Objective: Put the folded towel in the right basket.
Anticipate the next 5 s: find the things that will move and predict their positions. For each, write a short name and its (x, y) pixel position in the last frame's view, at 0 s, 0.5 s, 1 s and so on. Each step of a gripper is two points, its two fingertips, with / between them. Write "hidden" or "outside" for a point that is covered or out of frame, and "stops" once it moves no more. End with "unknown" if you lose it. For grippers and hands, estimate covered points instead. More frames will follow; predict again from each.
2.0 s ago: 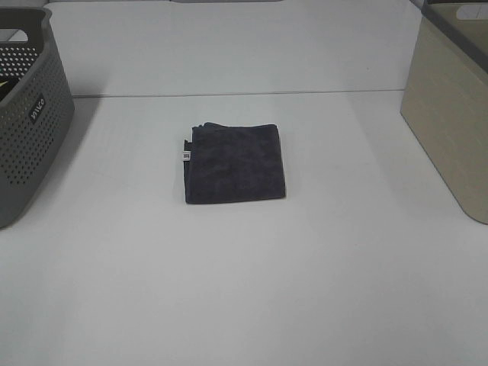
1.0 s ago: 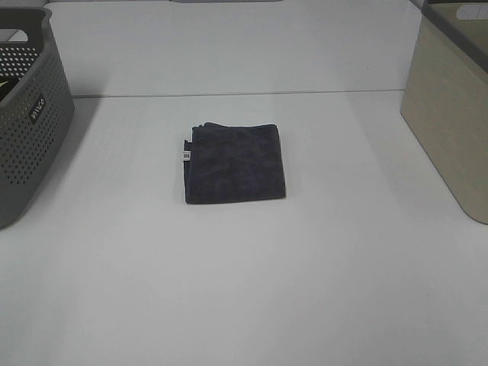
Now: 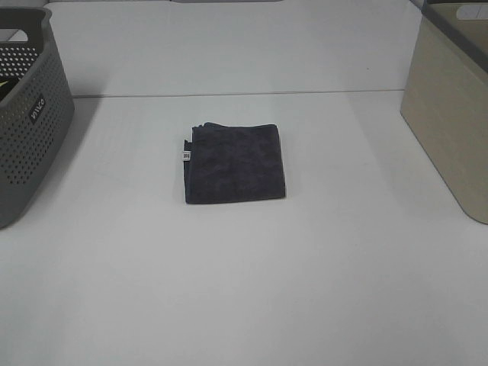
black robot gripper: outside outside outside outside outside outside outside (371, 71)/(410, 78) (307, 120)/(341, 128) (272, 150)/(302, 160) (262, 163)/(281, 168)

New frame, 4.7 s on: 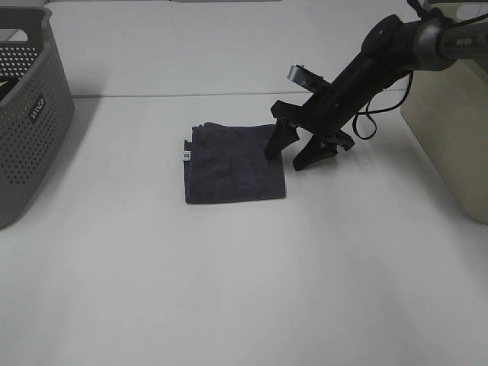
dark folded towel: (234, 164) (226, 165) (233, 159) (315, 87) (409, 35) (485, 32) hidden hidden hidden hidden hidden
black robot gripper: (268, 159)/(297, 169) (257, 166)/(267, 167) (259, 148)/(263, 147) outside outside outside outside (450, 17)/(486, 23) outside outside outside

